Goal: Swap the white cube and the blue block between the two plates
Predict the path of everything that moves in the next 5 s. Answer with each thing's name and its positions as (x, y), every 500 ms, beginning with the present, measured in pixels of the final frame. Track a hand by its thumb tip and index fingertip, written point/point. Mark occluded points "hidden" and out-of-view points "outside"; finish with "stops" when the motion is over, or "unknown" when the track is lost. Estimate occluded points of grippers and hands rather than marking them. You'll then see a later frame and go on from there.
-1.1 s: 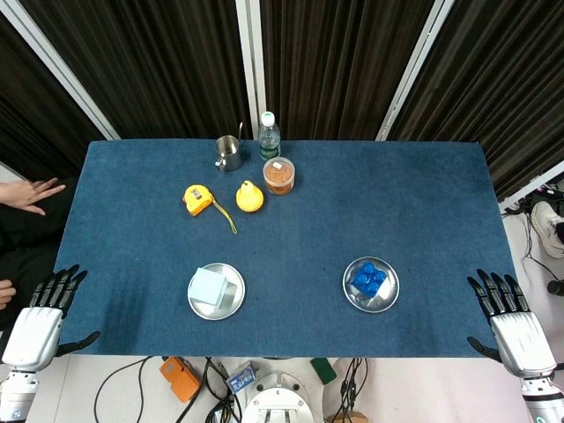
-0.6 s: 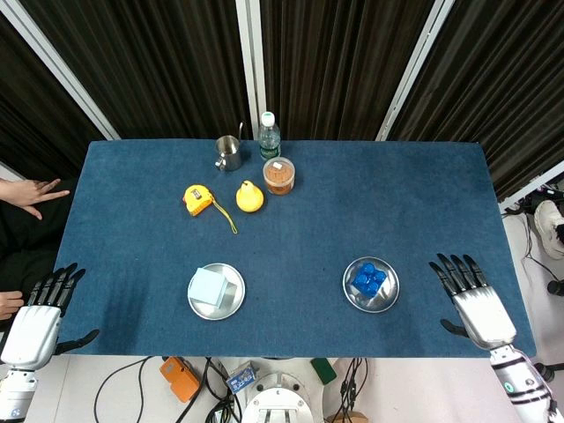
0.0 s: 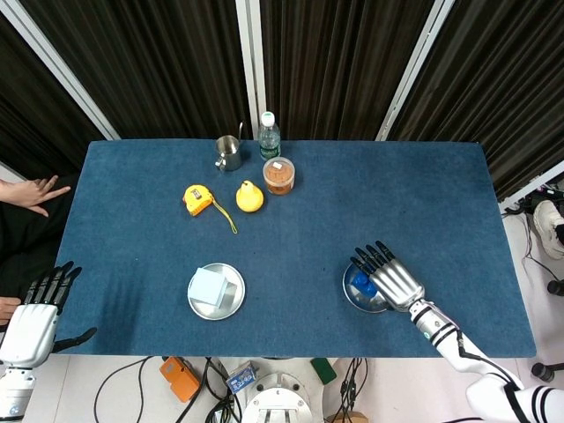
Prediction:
blue studded block: (368, 279) (370, 284) (356, 272) (290, 267) (281, 257) stops
bluish-white cube: (208, 287) (208, 287) (208, 287) (208, 287) (208, 287) (208, 287) (208, 287) (211, 286) (239, 288) (294, 299) (307, 299)
left robot hand: (97, 329)/(82, 267) (97, 329)/(82, 267) (97, 329)/(81, 267) (95, 327)/(80, 265) (99, 330)/(86, 268) (152, 335)/(164, 276) (197, 319)/(214, 275) (222, 299)/(231, 270) (252, 300)/(258, 273) (303, 318)/(319, 285) (316, 311)/(339, 256)
right robot hand: (370, 299)/(351, 257) (381, 295)/(362, 261) (369, 284)/(352, 249) (298, 278)/(281, 244) (292, 271)/(271, 234) (415, 316)/(406, 264) (466, 344)/(460, 287) (470, 348)/(464, 291) (470, 348)/(465, 290) (473, 345)/(467, 287) (476, 343)/(472, 284)

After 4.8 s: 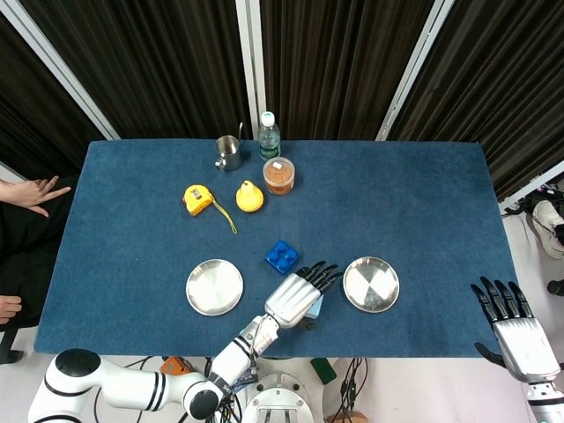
blue studded block: (281, 257) hidden (281, 257) (280, 256) (274, 254) (257, 257) (223, 278) (219, 283) stops
left robot hand: (316, 325)/(342, 273) (318, 282)/(332, 221) (295, 262)/(297, 205) (289, 266)/(289, 212) (277, 270)/(278, 229) (260, 275)/(263, 235) (225, 297)/(231, 257) (213, 305)/(222, 249) (160, 309)/(160, 246) (135, 312)/(128, 249) (135, 311)/(127, 249)
right robot hand: (475, 343)/(471, 285) (477, 343)/(474, 283) (475, 343)/(471, 284) (475, 342)/(472, 283) (476, 343)/(472, 283) (474, 345)/(470, 285) (472, 347)/(466, 288) (452, 342)/(442, 284) (375, 324)/(352, 270) (310, 324)/(283, 275) (310, 317)/(295, 279)

